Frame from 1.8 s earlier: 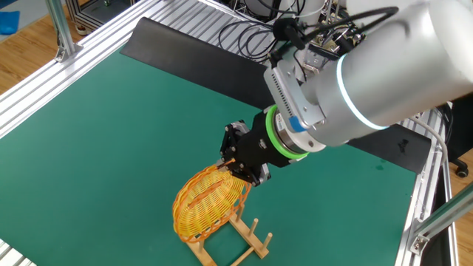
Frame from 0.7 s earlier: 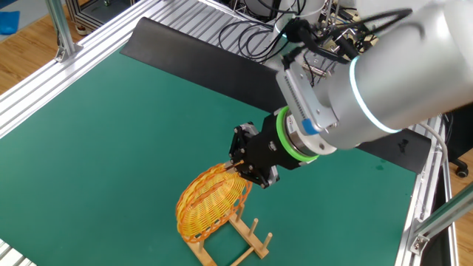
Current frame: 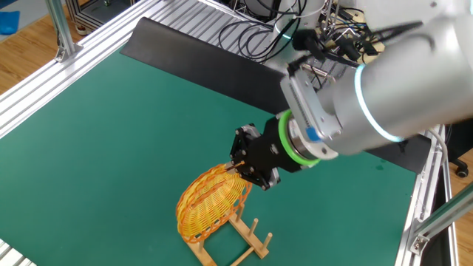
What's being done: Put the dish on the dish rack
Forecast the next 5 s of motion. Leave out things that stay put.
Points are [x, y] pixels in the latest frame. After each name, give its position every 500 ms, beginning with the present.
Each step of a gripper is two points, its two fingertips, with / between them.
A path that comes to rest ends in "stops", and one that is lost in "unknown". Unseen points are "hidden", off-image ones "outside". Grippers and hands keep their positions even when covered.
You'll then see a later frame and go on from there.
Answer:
yellow woven dish: [214, 202] [214, 202] [220, 199] [221, 200] [221, 200] [221, 201] [221, 204] [223, 200] [226, 196] stops
gripper: [229, 168]/[229, 168] [230, 167]/[230, 167] [237, 165]/[236, 165] [237, 165]/[237, 164] [237, 165]/[237, 164] [237, 166]/[237, 165] [237, 167]/[237, 167] [238, 161]/[237, 160] stops

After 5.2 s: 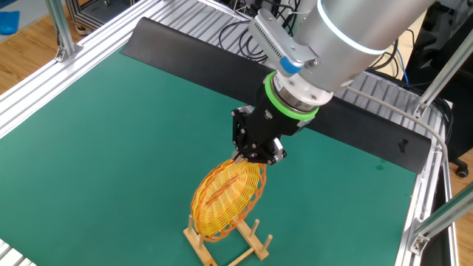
yellow woven dish: [228, 199] [230, 198] [232, 200] [234, 200] [250, 201] [246, 203] [242, 203] [241, 203] [240, 204] stops
gripper: [238, 160]/[238, 159] [239, 159]/[239, 158] [239, 159]/[239, 159] [241, 160]/[240, 160] [257, 162]/[256, 162] [256, 162]/[255, 162] [252, 161]/[251, 161] [252, 167]/[252, 166] [252, 167]/[252, 167] [249, 165]/[249, 165] [248, 166]/[248, 165]

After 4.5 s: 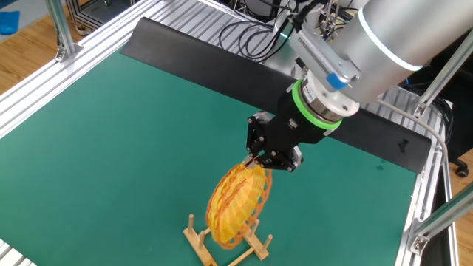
yellow woven dish: [239, 205] [239, 208] [239, 210] [239, 210] [239, 210] [220, 215] [212, 216] stops
gripper: [249, 165]/[249, 165] [248, 166]/[248, 165] [254, 172]/[254, 172] [256, 175]/[256, 175] [257, 176]/[256, 175] [262, 183]/[251, 169] [263, 184]/[251, 168] [260, 180]/[254, 172] [255, 181]/[241, 165] [251, 180]/[226, 153] [249, 177]/[225, 154]

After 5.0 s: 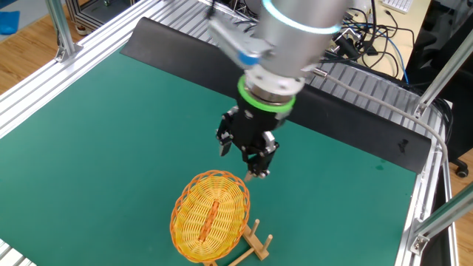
gripper: [249, 177]/[226, 154] [238, 167]/[230, 159] [225, 160]/[225, 160] [226, 165]/[223, 162] [228, 165]/[222, 158] [227, 166]/[222, 159] [226, 169]/[226, 169] [214, 183]/[209, 176] [197, 184]/[192, 177] [195, 188]/[186, 176] [192, 197]/[183, 184]

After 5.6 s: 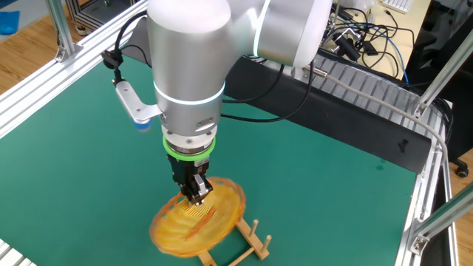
yellow woven dish: [197, 217] [205, 228] [208, 226] [217, 226] [222, 224] [228, 222] [234, 220] [237, 219] [239, 219] stops
wooden dish rack: [225, 239] [228, 242] [228, 242] [234, 239] [235, 239] [237, 238] [239, 236] [241, 236] stops
gripper: [193, 204]/[186, 193] [200, 201]/[198, 198] [209, 193]/[208, 190] [222, 191]/[220, 188] [226, 186]/[224, 184] [228, 184]/[226, 182] [235, 183]/[233, 180] [240, 181]/[238, 179] [241, 181]/[239, 179] [244, 181]/[243, 178] [246, 183]/[245, 181]

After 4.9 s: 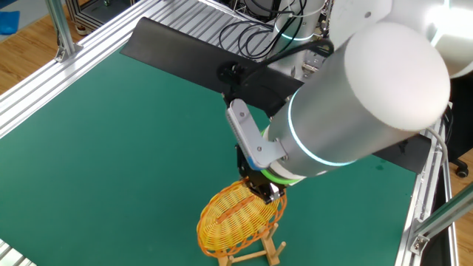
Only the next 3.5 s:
yellow woven dish: [242, 217] [240, 222] [238, 227] [236, 230] stops
gripper: [246, 181]/[244, 179] [246, 184]/[245, 181] [249, 190]/[243, 178] [253, 196]/[242, 174] [256, 197]/[239, 165] [245, 183]/[225, 151] [210, 176]/[192, 150] [187, 173]/[178, 159]

